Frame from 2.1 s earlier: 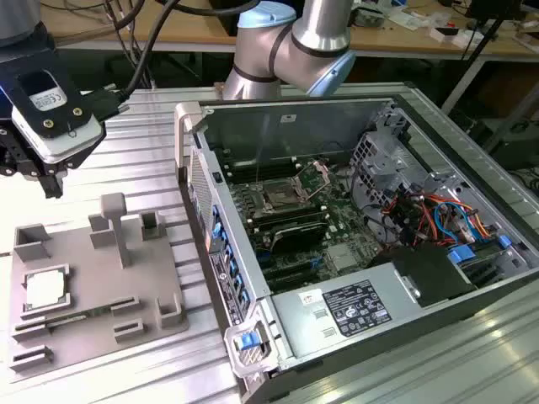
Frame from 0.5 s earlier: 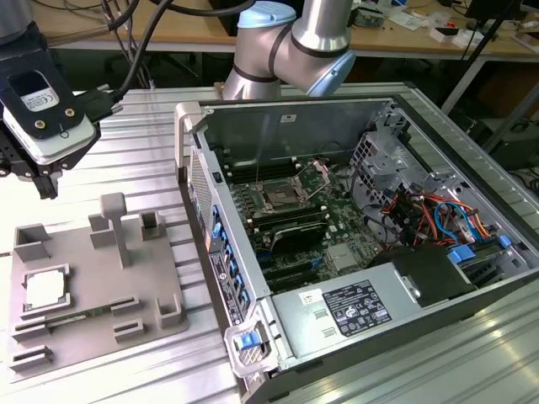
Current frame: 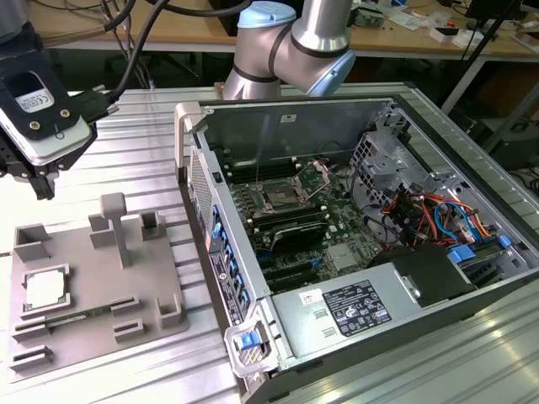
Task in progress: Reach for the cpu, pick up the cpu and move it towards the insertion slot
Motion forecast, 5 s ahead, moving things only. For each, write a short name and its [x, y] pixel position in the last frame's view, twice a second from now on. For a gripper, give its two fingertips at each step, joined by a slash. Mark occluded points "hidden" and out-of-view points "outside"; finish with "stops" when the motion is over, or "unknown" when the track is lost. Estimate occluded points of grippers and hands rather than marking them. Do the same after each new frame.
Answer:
gripper: [52, 198]/[51, 199] [50, 199]/[50, 199] [49, 199]/[49, 199] [48, 199]/[47, 200] [46, 200]/[46, 200] [44, 200]/[43, 200] [38, 201]/[38, 201] [35, 202]/[34, 202] [32, 203]/[32, 203] [30, 203]/[29, 203] [26, 204]/[25, 204]

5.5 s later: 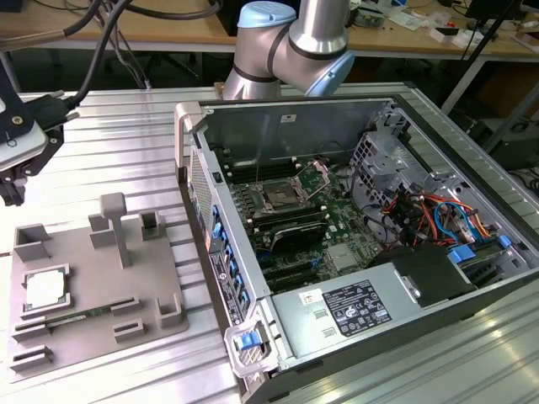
gripper: [22, 205]/[22, 205] [19, 206]/[18, 206] [17, 206]/[16, 207] [17, 207]/[16, 207] [17, 207]/[16, 207] [17, 207]/[16, 207] [29, 205]/[3, 209] [42, 202]/outside [45, 201]/outside [45, 202]/outside [41, 211]/outside

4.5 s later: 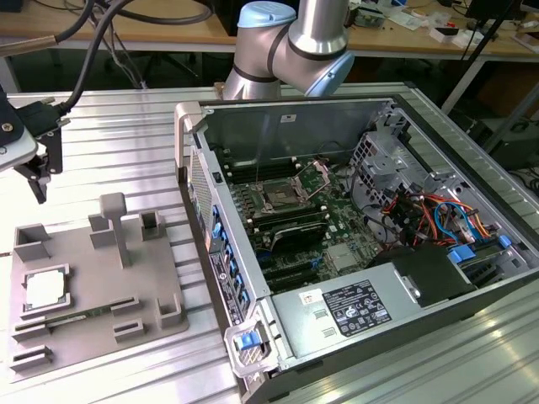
gripper: [45, 202]/outside [41, 211]/outside [42, 218]/outside [43, 222]/outside [45, 226]/outside [47, 232]/outside [48, 237]/outside [51, 242]/outside [52, 247]/outside [54, 254]/[1, 266] [54, 255]/[1, 266]

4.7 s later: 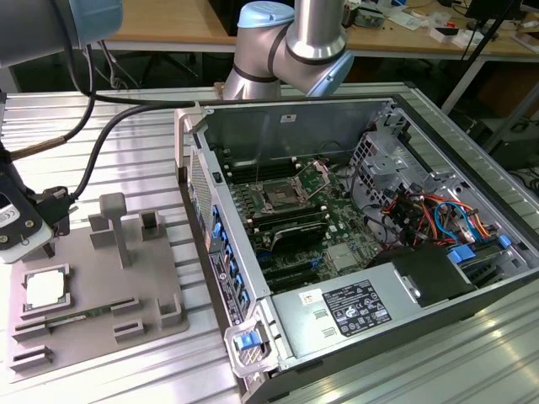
gripper: [54, 255]/[1, 266] [54, 255]/[1, 266] [54, 255]/[1, 266] [55, 255]/[2, 267] [57, 259]/[4, 270] [59, 262]/[7, 273] [60, 263]/[8, 274] [60, 265]/[9, 276] [63, 269]/[12, 280] [65, 271]/[15, 282] [67, 270]/[11, 282]

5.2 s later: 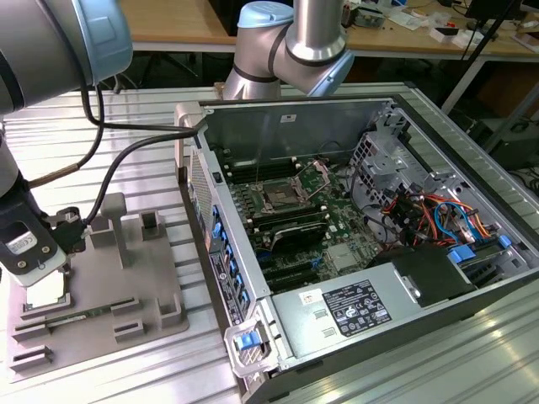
gripper: [68, 269]/[10, 282] [71, 272]/[11, 286] [73, 276]/[14, 290] [76, 283]/[18, 297] [77, 286]/[21, 299] [78, 288]/[22, 301] [78, 288]/[22, 301] [75, 289]/[28, 301] stops

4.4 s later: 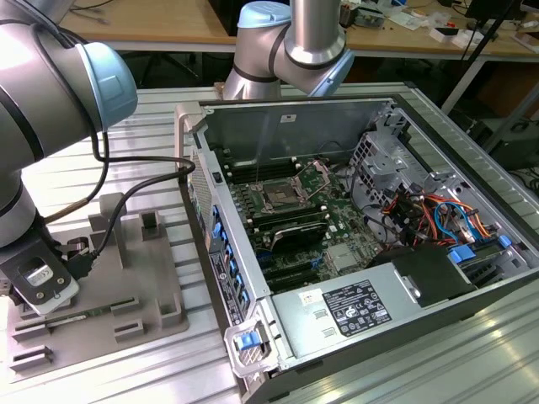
gripper: [74, 290]/[29, 301] [73, 290]/[30, 301] [70, 291]/[34, 300] [70, 291]/[34, 300] [70, 291]/[34, 300] [70, 290]/[33, 299] [68, 287]/[31, 296] [66, 284]/[28, 293] stops

